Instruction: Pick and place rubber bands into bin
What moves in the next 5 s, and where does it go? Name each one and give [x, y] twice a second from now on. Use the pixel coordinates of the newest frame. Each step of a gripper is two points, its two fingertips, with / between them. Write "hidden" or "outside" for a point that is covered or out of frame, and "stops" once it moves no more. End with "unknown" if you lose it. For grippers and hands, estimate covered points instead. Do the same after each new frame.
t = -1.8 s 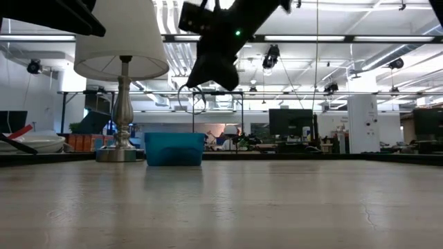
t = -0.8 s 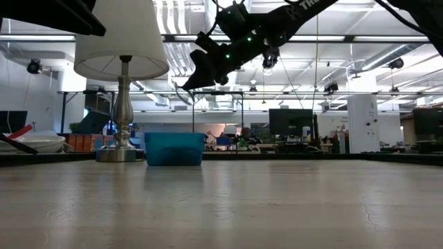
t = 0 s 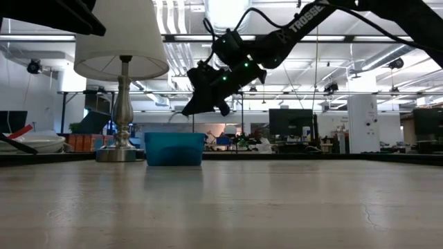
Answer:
robot's left gripper: [103, 31]/[92, 30] [103, 31]/[92, 30] [107, 19]/[96, 17] outside outside outside [154, 6]/[152, 5] [109, 16]/[105, 15] [109, 31]/[104, 29] [109, 36]/[104, 34] [107, 33]/[101, 32]
robot's right gripper: [183, 112]/[183, 112] [177, 114]/[179, 115] [174, 104]/[178, 107] [194, 55]/[194, 58] outside [277, 5]/[273, 10] [312, 10]/[307, 15] [325, 14]/[320, 19] [337, 12]/[330, 16] [346, 7]/[338, 12] [361, 0]/[353, 5]

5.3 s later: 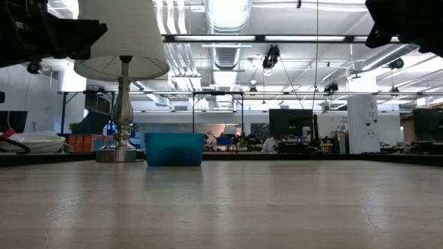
robot's left gripper: [107, 33]/[101, 32] [107, 33]/[101, 31] [107, 33]/[102, 32] [108, 45]/[102, 45] [113, 60]/[110, 59] [112, 69]/[107, 68] [113, 71]/[108, 71] [113, 71]/[108, 70] [115, 80]/[111, 78] [115, 88]/[111, 86] [120, 68]/[118, 60]
robot's right gripper: outside/[365, 1] outside [351, 41]/[347, 44] [350, 61]/[346, 63] stops

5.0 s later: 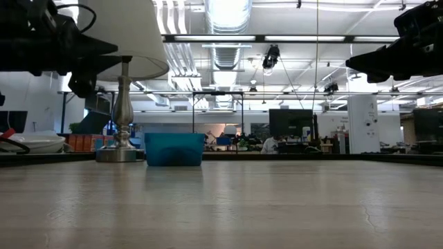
robot's left gripper: [120, 68]/[118, 60] [116, 48]/[112, 40] [101, 11]/outside [101, 12]/[94, 1] [103, 13]/[96, 2] [105, 22]/[99, 16] [106, 34]/[101, 29] [108, 38]/[102, 33] [106, 31]/[100, 26] [107, 62]/[102, 61] [108, 62]/[102, 61]

